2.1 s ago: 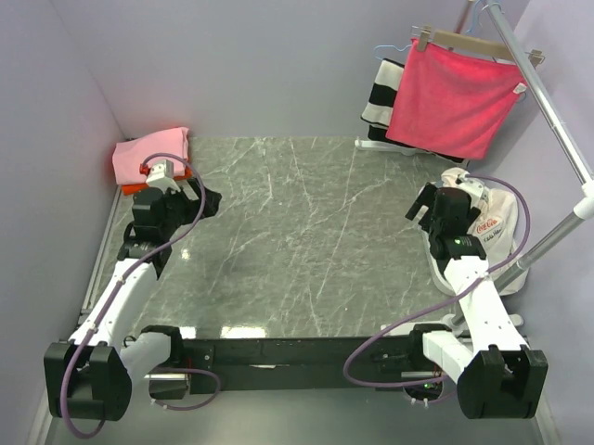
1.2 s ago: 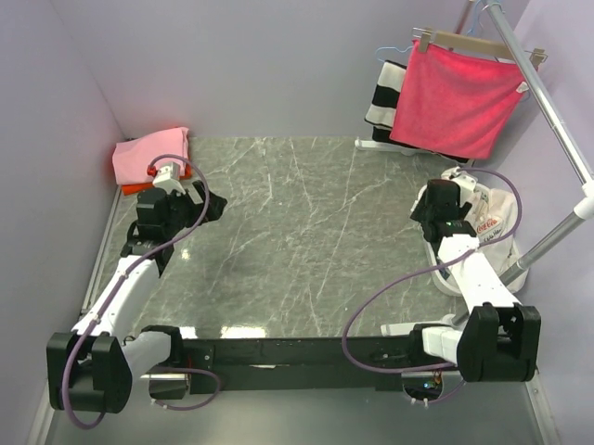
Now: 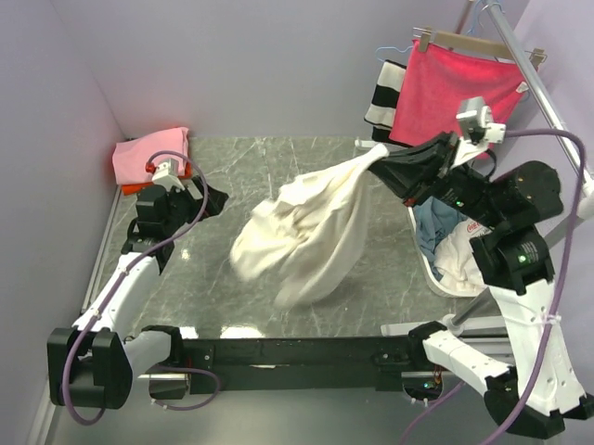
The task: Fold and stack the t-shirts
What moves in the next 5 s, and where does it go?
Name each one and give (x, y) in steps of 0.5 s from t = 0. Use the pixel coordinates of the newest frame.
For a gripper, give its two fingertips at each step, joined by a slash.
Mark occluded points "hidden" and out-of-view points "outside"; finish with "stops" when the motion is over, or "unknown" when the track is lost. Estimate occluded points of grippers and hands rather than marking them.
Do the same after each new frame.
cream t-shirt: (308, 226) (318, 259) (325, 283) (319, 280) (297, 269) (286, 266) (285, 265) (291, 250) (288, 249) stops
robot's left gripper: (202, 201)/(226, 195) (194, 200)/(219, 191) (241, 267)/(266, 264) (271, 275)/(272, 275) (239, 202)/(239, 202) (224, 199)/(225, 199) (231, 202)/(232, 202) (200, 189)/(201, 189) (170, 185)/(185, 180) (190, 196)/(218, 187) (201, 189)/(228, 181)
robot's right gripper: (361, 154)/(361, 154) (334, 206)/(334, 206) (366, 209)/(369, 209) (362, 204)/(374, 204) (327, 210)/(339, 209) (279, 220)/(292, 216) (289, 239)/(289, 239) (364, 221)/(364, 221) (382, 231)/(393, 234) (359, 212)/(390, 219) (360, 210)/(391, 216)

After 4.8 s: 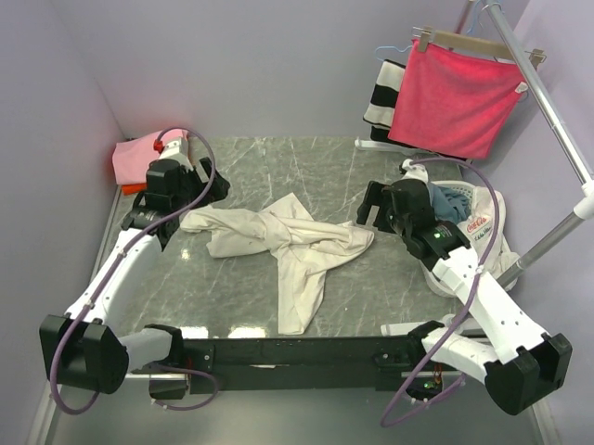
cream t-shirt: (286, 248) (286, 248) (286, 248) (286, 248) (292, 246) (304, 243) (315, 240) (320, 243) stops
robot's left gripper: (201, 191)/(228, 183) (201, 181)/(230, 174) (198, 175)/(228, 168) (194, 204)/(224, 195) (194, 233)/(222, 220) (195, 236)/(222, 223) (202, 229)/(229, 217) (213, 217)/(240, 207) (209, 212)/(236, 203) (208, 209)/(236, 200) (212, 223)/(239, 214)
robot's right gripper: (360, 210)/(391, 216) (370, 211)/(401, 217) (374, 208)/(406, 214) (347, 194)/(378, 195) (269, 205)/(294, 196) (271, 222)/(271, 221) (311, 185)/(311, 185) (365, 235)/(365, 235) (351, 230)/(380, 235) (347, 227)/(378, 231) (325, 209)/(356, 207)

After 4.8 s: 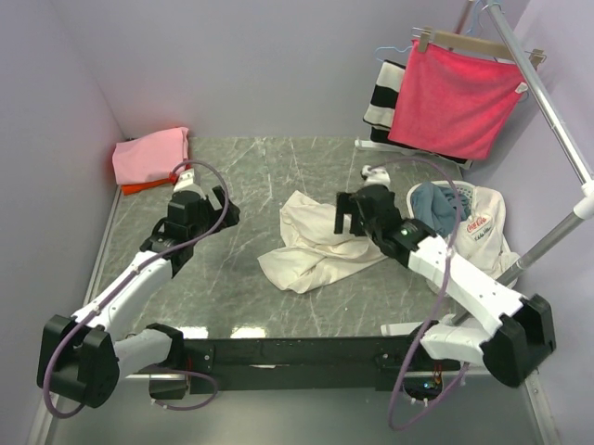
cream t-shirt: (320, 245) (320, 245) (320, 245) (320, 244) (324, 243) (336, 241) (337, 241) (312, 223) (277, 172) (278, 179) (283, 201)
robot's left gripper: (210, 218)/(238, 209) (220, 233)/(246, 224) (223, 237)/(249, 228) (225, 241)/(251, 233) (225, 239)/(250, 231) (244, 228)/(268, 221) (275, 247)/(299, 249) (265, 244)/(265, 244) (179, 116)/(179, 116) (170, 127)/(170, 127) (139, 144)/(139, 144)
robot's right gripper: (338, 219)/(369, 219) (287, 206)/(315, 198) (284, 221)/(309, 208) (307, 213)/(307, 213) (329, 140)/(329, 140) (404, 201)/(404, 201) (406, 197)/(406, 197) (390, 176)/(390, 176) (390, 125)/(390, 125) (385, 137)/(385, 137) (417, 174)/(417, 174)

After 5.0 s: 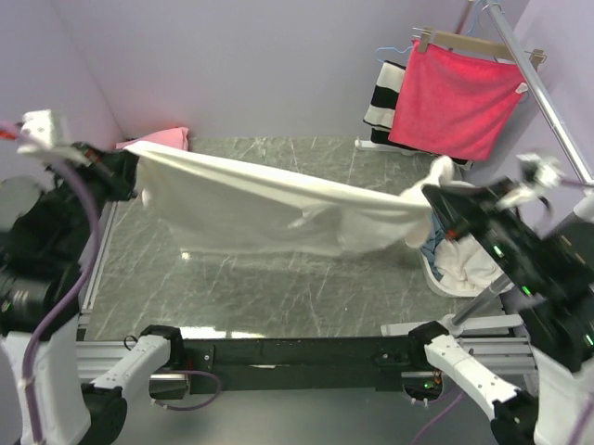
cream t-shirt: (283, 204) (283, 268) (280, 258) (281, 253) (281, 253) (281, 253) (281, 253) (281, 252) (279, 242) (279, 247) (281, 254)
robot's left gripper: (136, 146)/(136, 146) (156, 159)/(156, 159) (205, 179)/(205, 179) (194, 187)/(220, 177) (185, 198)/(213, 187) (188, 205)/(209, 197) (201, 190)/(201, 190) (194, 186)/(194, 186) (168, 165)/(168, 165) (182, 174)/(182, 174) (186, 198)/(186, 198)
robot's right gripper: (422, 179)/(422, 179) (400, 171)/(400, 171) (352, 193)/(352, 193) (353, 156)/(379, 162) (345, 199)/(371, 207) (342, 210)/(364, 218) (341, 217)/(360, 224) (347, 220)/(347, 220) (366, 178)/(366, 178) (364, 173)/(364, 173) (369, 193)/(369, 193)

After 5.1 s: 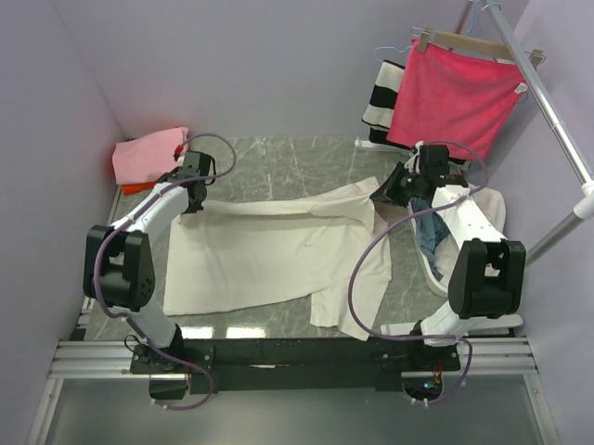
cream t-shirt: (281, 255) (281, 257) (281, 258) (281, 258) (279, 256) (279, 248) (280, 244) (281, 240) stops
robot's left gripper: (180, 211)/(180, 211) (174, 233)/(175, 233) (162, 213)/(193, 208) (170, 226)/(199, 221) (168, 227)/(195, 217) (179, 211)/(184, 208) (171, 207)/(173, 206) (136, 216)/(160, 209) (161, 212)/(188, 199) (177, 230)/(198, 216) (181, 218)/(182, 217)
robot's right gripper: (372, 197)/(372, 197) (373, 225)/(379, 228) (377, 179)/(392, 188) (372, 190)/(387, 197) (363, 193)/(376, 198) (364, 193)/(369, 195) (368, 187)/(368, 187) (373, 164)/(387, 169) (346, 165)/(368, 170) (326, 189)/(347, 193) (328, 199)/(344, 202)

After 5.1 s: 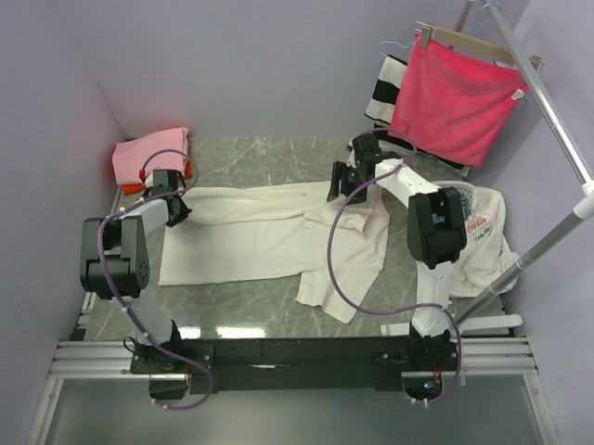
robot's left gripper: (180, 218)/(180, 218) (164, 202)/(164, 202) (183, 228)/(192, 221) (182, 225)/(187, 220) (181, 226)/(189, 218) (183, 212)/(183, 212) (168, 215)/(180, 208) (157, 209)/(179, 195) (178, 206)/(197, 193) (179, 202)/(199, 188) (195, 185)/(221, 172)
robot's right gripper: (328, 201)/(344, 204) (329, 201)/(344, 204) (328, 201)/(345, 204) (326, 202)/(344, 204) (326, 207)/(343, 210) (327, 207)/(344, 210) (328, 208)/(345, 211) (333, 201)/(353, 203) (341, 200)/(361, 204) (349, 220)/(370, 222) (350, 231)/(370, 232)

